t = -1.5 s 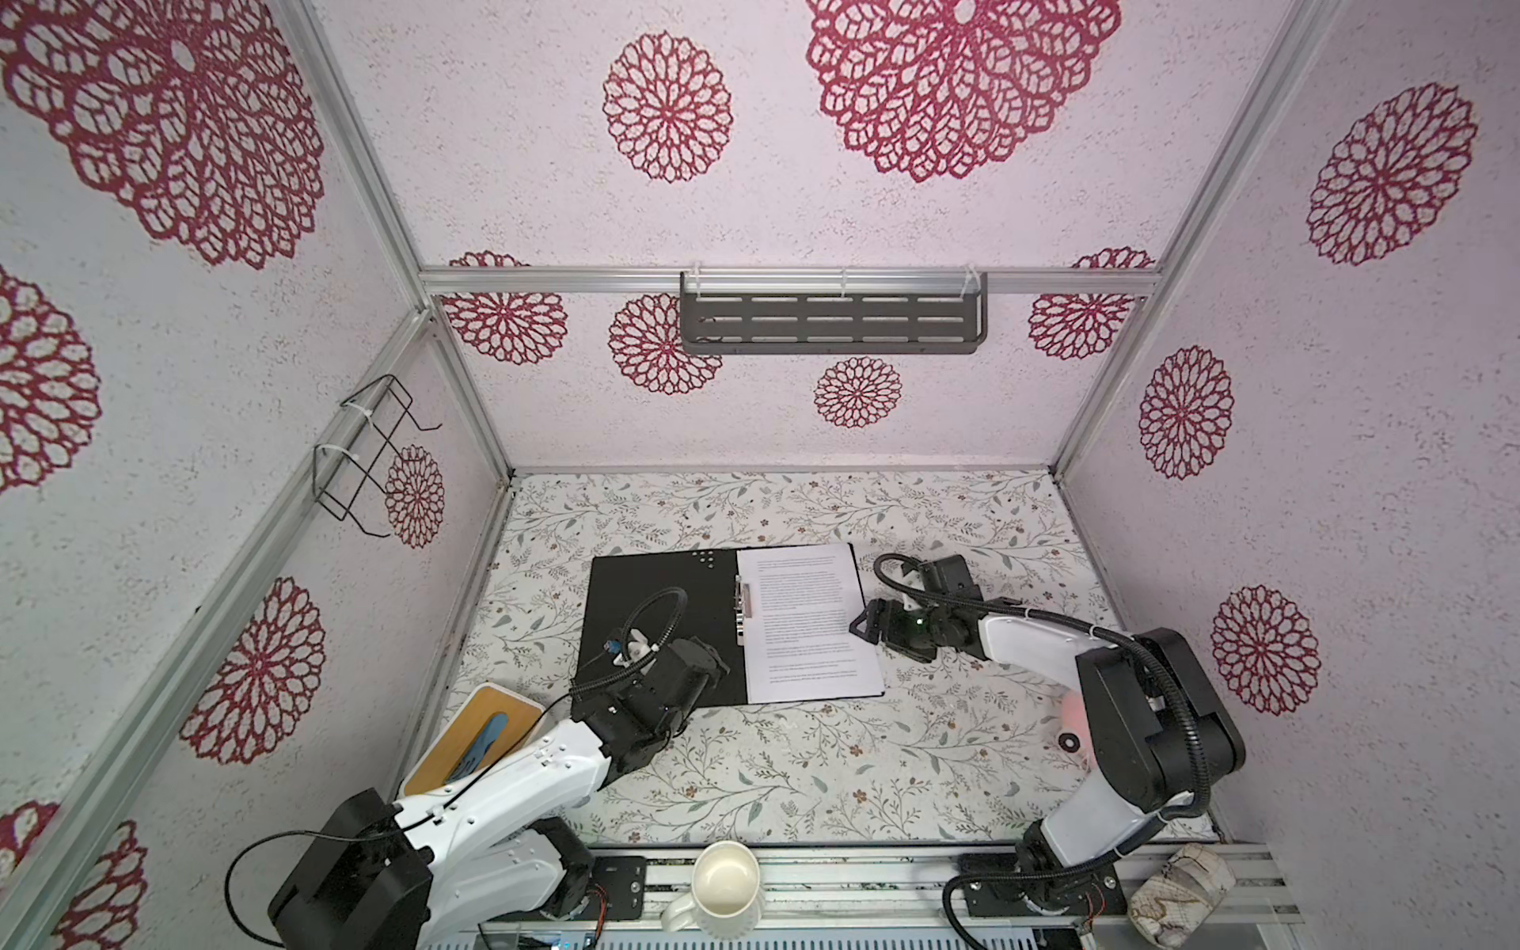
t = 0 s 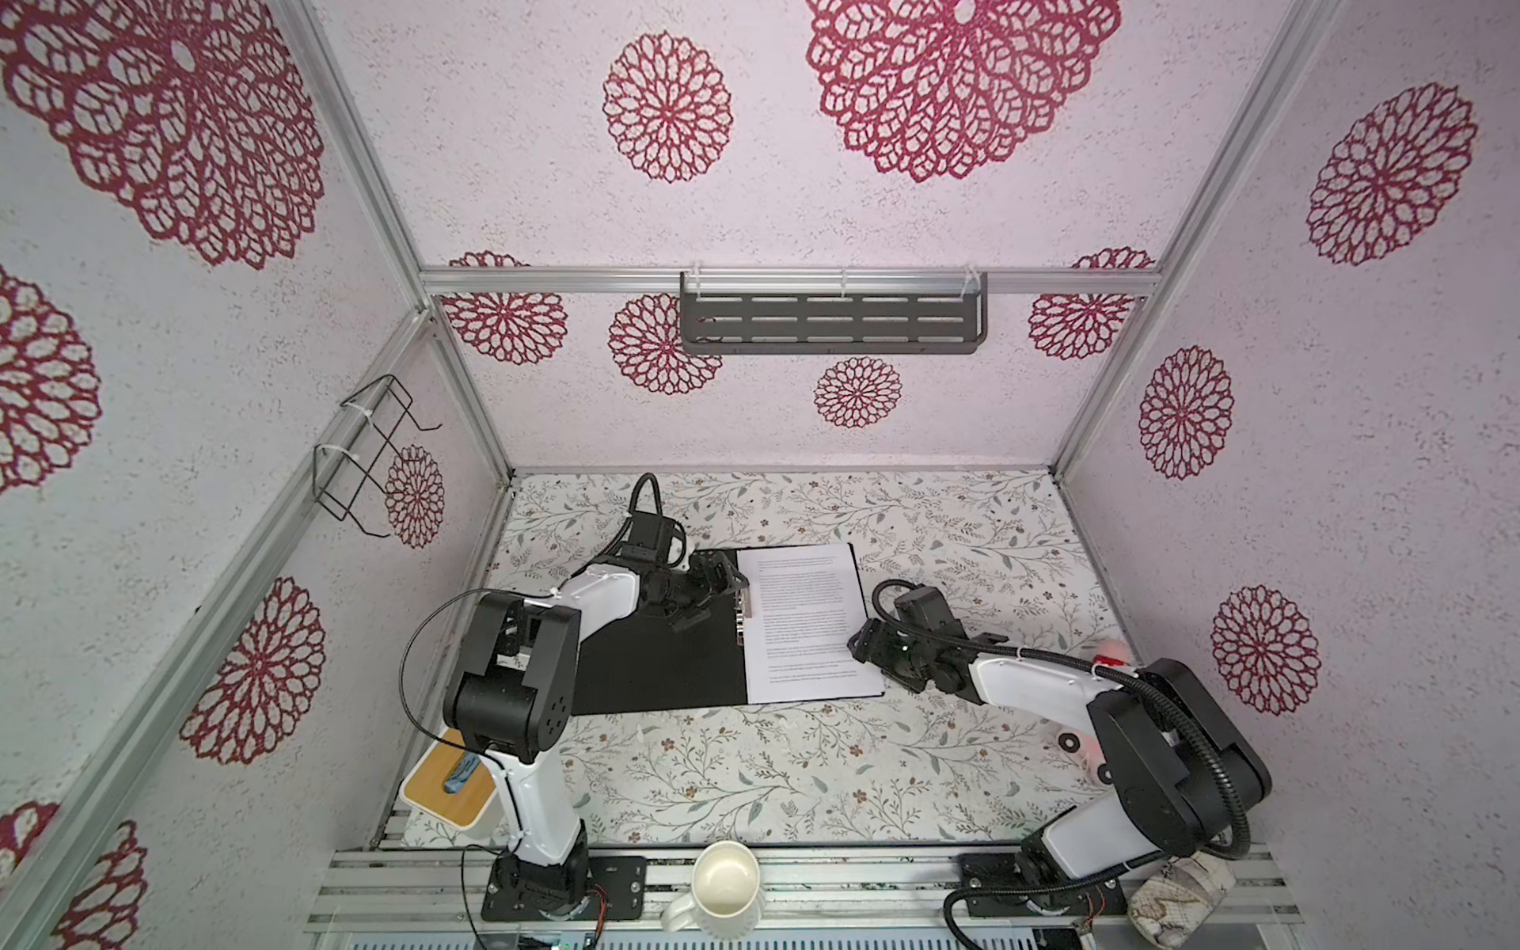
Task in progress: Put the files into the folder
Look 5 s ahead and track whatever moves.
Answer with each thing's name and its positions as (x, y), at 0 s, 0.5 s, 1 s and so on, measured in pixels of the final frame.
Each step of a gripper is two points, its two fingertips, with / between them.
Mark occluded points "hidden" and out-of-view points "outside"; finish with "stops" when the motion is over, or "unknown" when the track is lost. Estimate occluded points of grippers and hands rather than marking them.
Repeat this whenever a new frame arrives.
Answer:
robot's left gripper: (710, 612)/(747, 583) (726, 621)/(760, 591) (741, 618)/(773, 586) (750, 615)/(781, 581) (741, 577)/(772, 547) (742, 584)/(773, 555) (747, 583)/(776, 553) (750, 579)/(778, 548) (752, 578)/(777, 545) stops
robot's right gripper: (850, 643)/(885, 664) (857, 637)/(893, 660) (863, 637)/(901, 661) (872, 634)/(911, 659) (874, 630)/(915, 655) stops

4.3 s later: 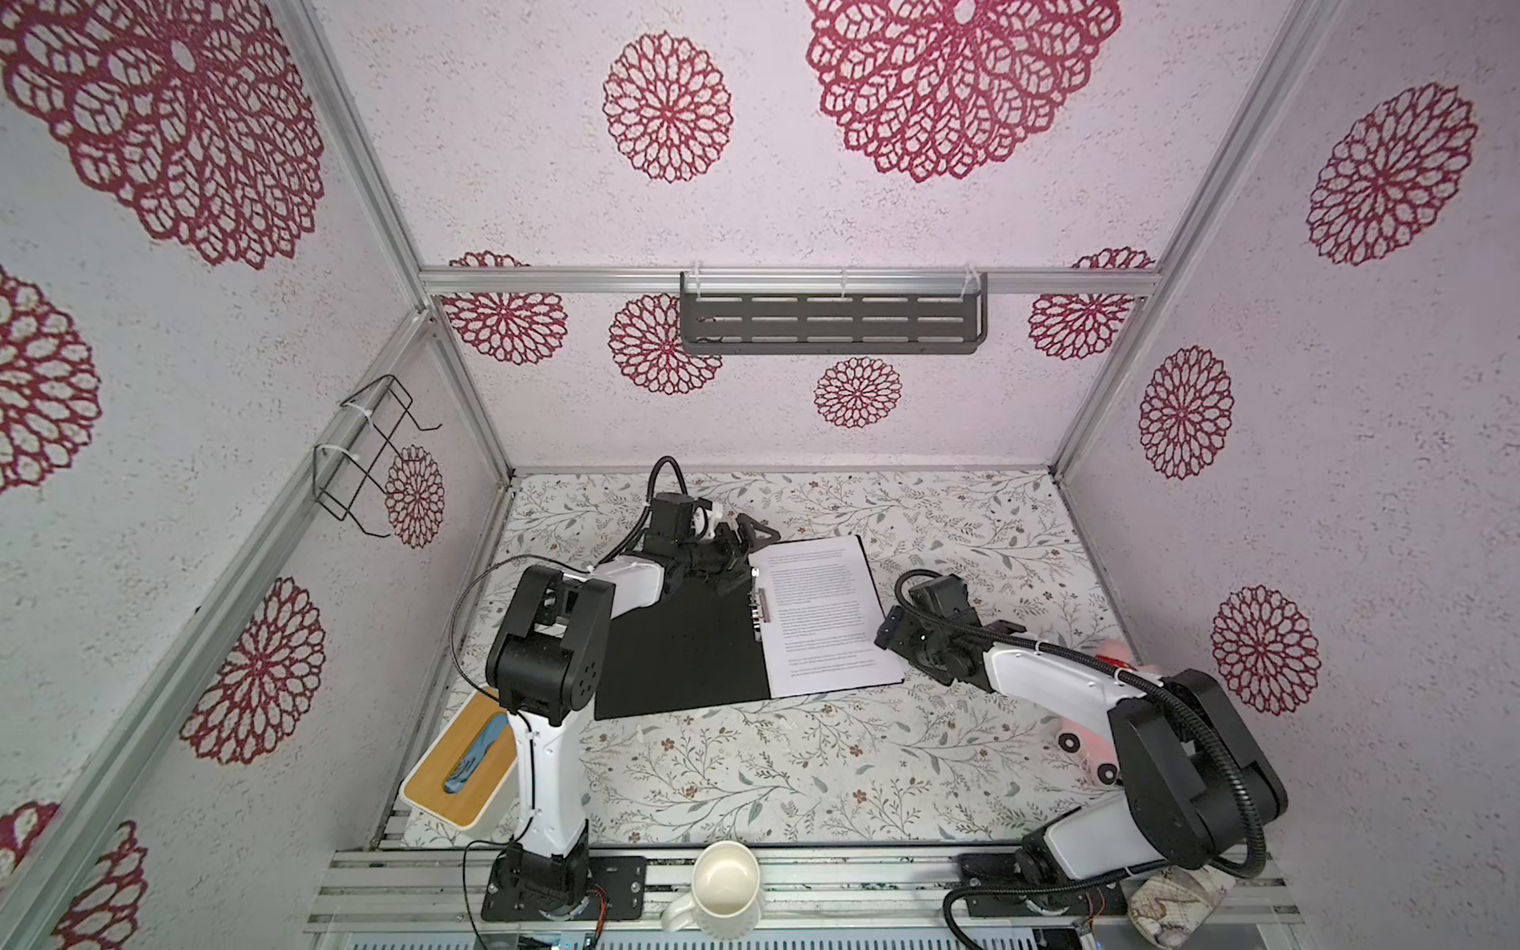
robot's left gripper: (756, 570)/(779, 537) (764, 577)/(786, 545) (743, 571)/(769, 540) (717, 593)/(748, 563) (717, 598)/(739, 578) (733, 599)/(745, 589) (745, 601)/(753, 594) stops
robot's right gripper: (881, 631)/(923, 656) (882, 628)/(924, 654) (873, 613)/(913, 638) (838, 593)/(870, 616) (784, 577)/(812, 598) (780, 579)/(806, 601) (780, 579)/(805, 600) (781, 583)/(806, 604) (780, 583)/(804, 604) (761, 569)/(777, 584) (761, 590)/(773, 601)

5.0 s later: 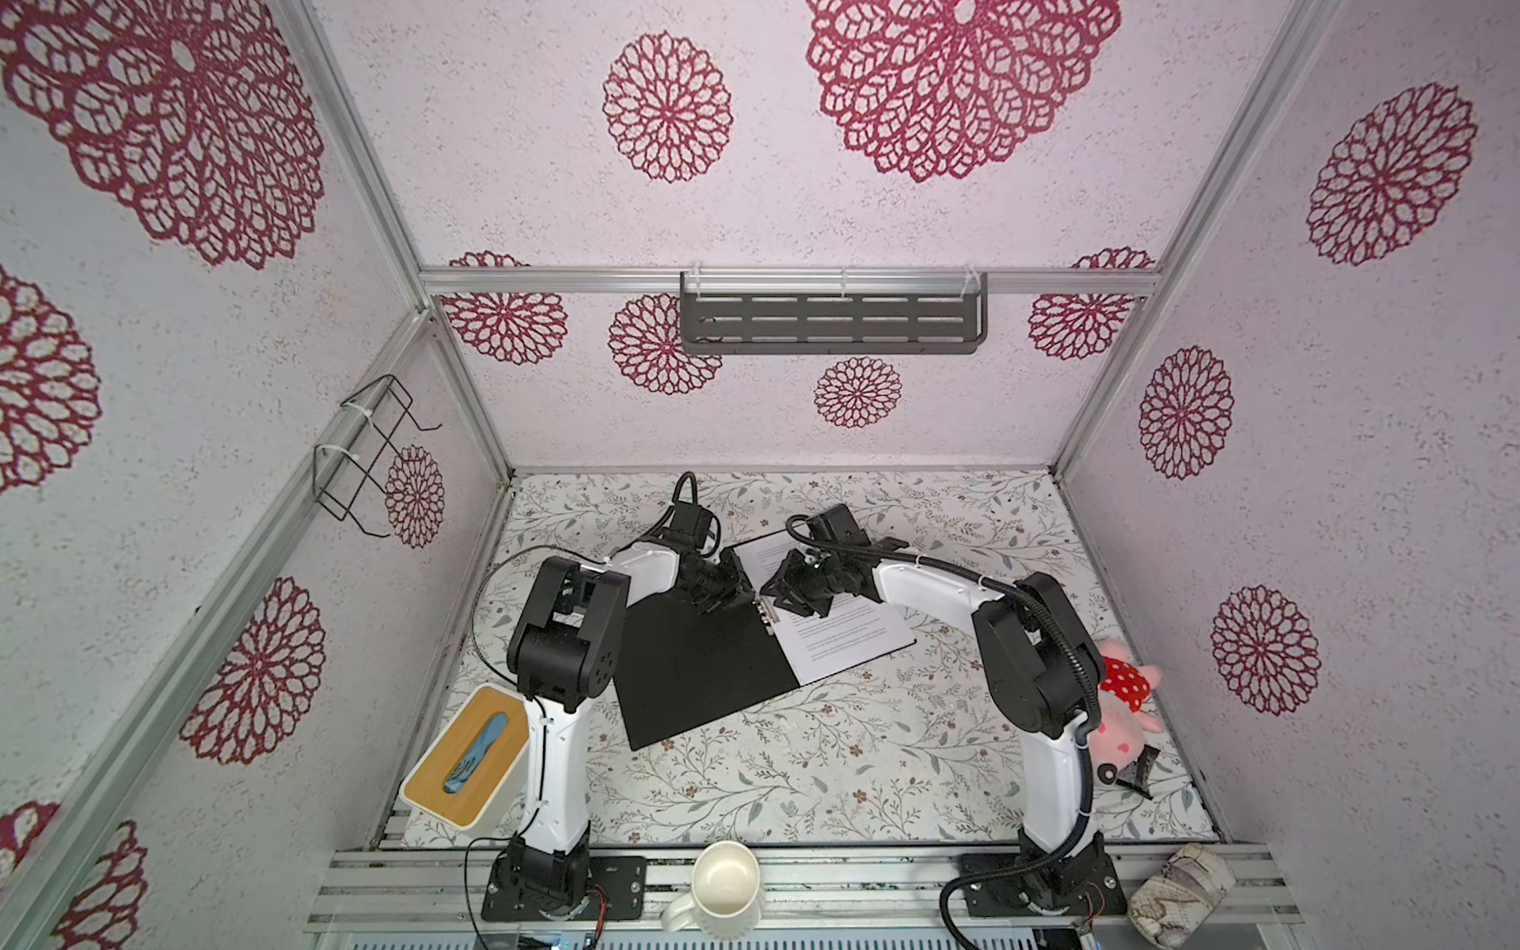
robot's right gripper: (761, 590)/(773, 601) (757, 596)/(769, 606) (758, 599)/(766, 606) (757, 603)/(762, 607) (764, 621)/(766, 622) (768, 624)/(769, 625) (772, 625)/(773, 626) stops

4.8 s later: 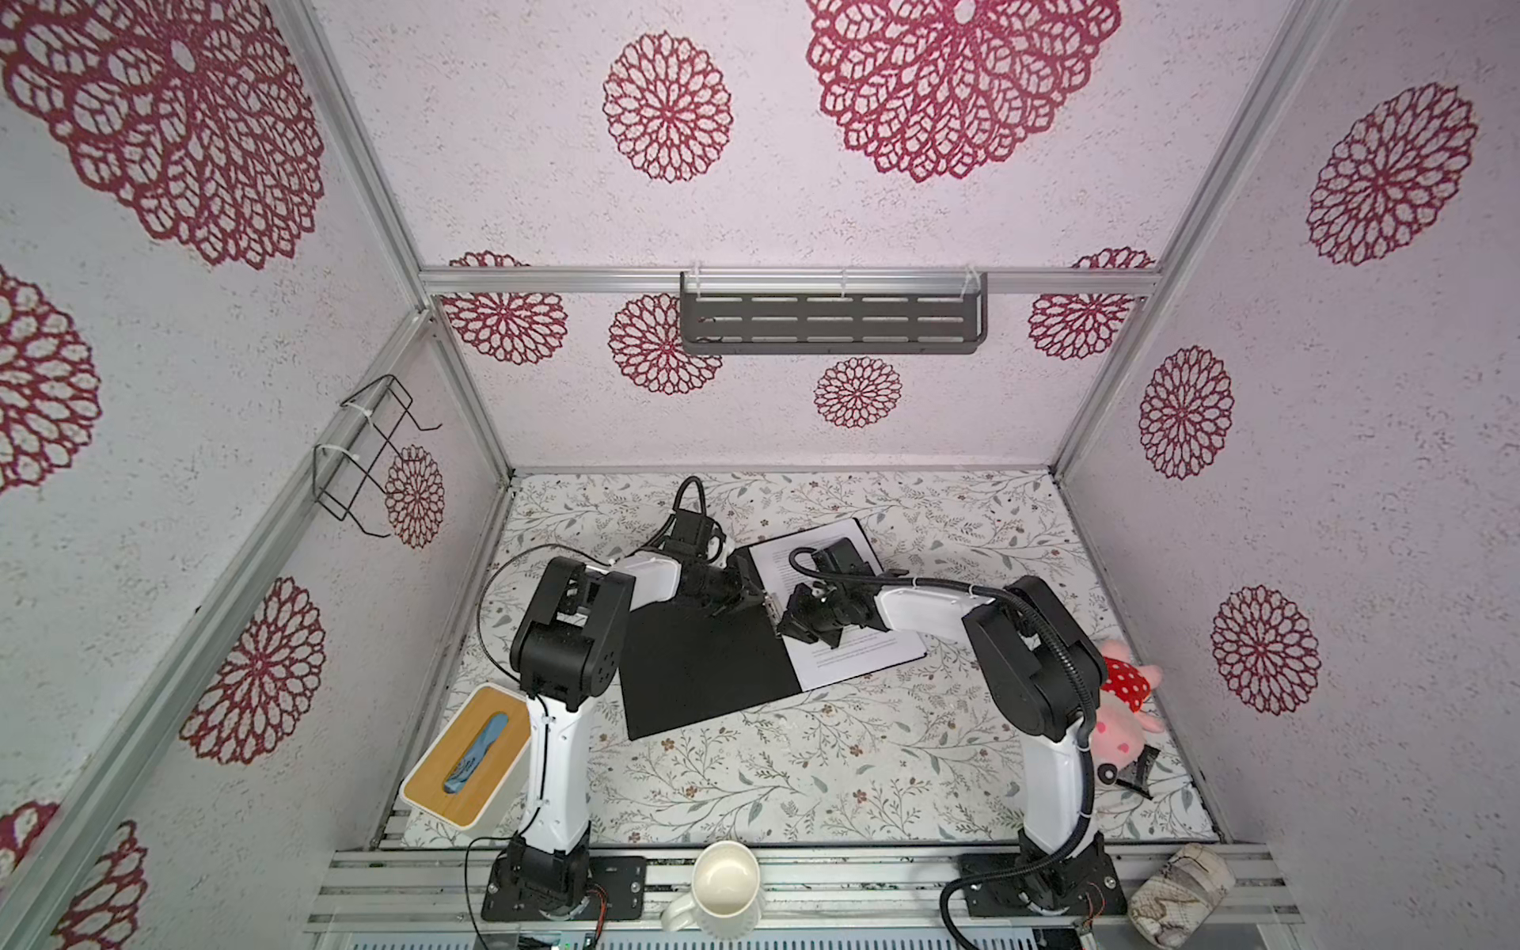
robot's left gripper: (763, 600)/(765, 599) (764, 600)/(766, 598) (764, 600)/(766, 599) (766, 601)/(768, 600) (766, 604)/(770, 602) (764, 607)/(779, 597) (740, 612)/(773, 589) (655, 636)/(699, 606) (606, 680)/(652, 646) (624, 668)/(667, 637) (634, 670)/(673, 636)
robot's right gripper: (781, 632)/(782, 632) (778, 628)/(779, 629) (778, 627)/(781, 629) (779, 626)/(788, 633) (779, 592)/(806, 610) (862, 587)/(904, 603) (883, 597)/(925, 609) (877, 598)/(916, 608) stops

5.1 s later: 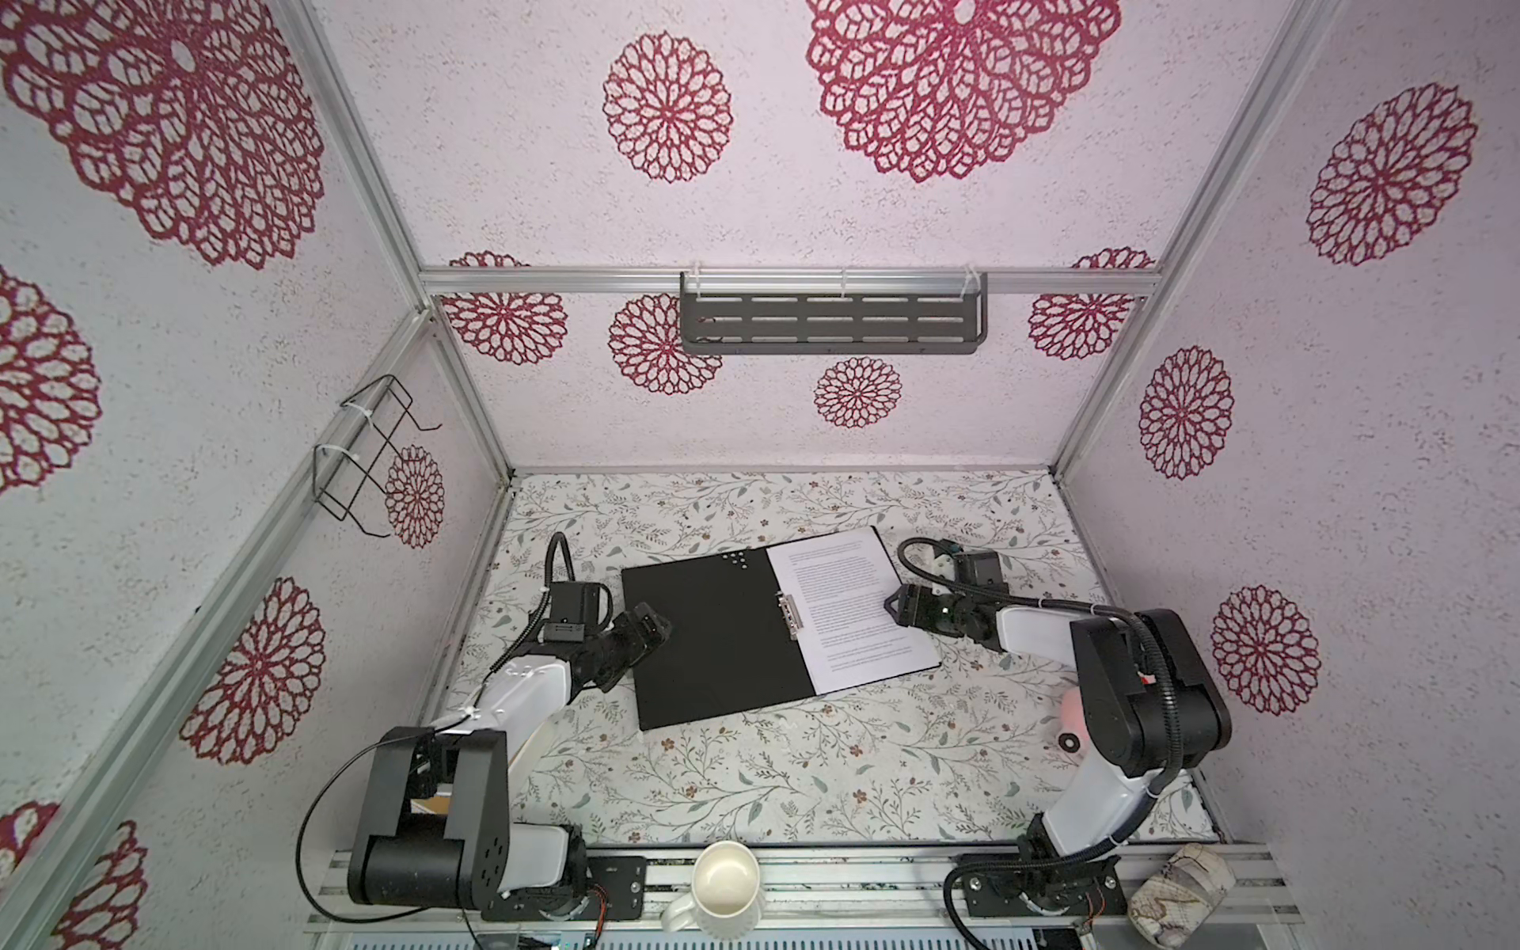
red folder with black lining: (777, 625) (787, 604) (804, 592) (822, 585) (838, 595) stops
robot's left gripper: (636, 661)/(673, 627) (648, 599)/(675, 567) (712, 559)/(734, 534) (800, 518)/(827, 501) (842, 529)/(870, 511) (809, 552)/(850, 535) (752, 562)/(804, 548) (678, 585)/(736, 570) (550, 608)/(614, 597) (516, 610)/(574, 594) (524, 596)/(581, 581)
robot's right gripper: (883, 606)/(915, 613) (887, 607)/(918, 614) (877, 612)/(907, 620) (876, 617)/(905, 628) (938, 587)/(980, 604) (985, 595)/(1037, 611) (986, 612)/(1043, 623) (979, 602)/(1040, 611) stops

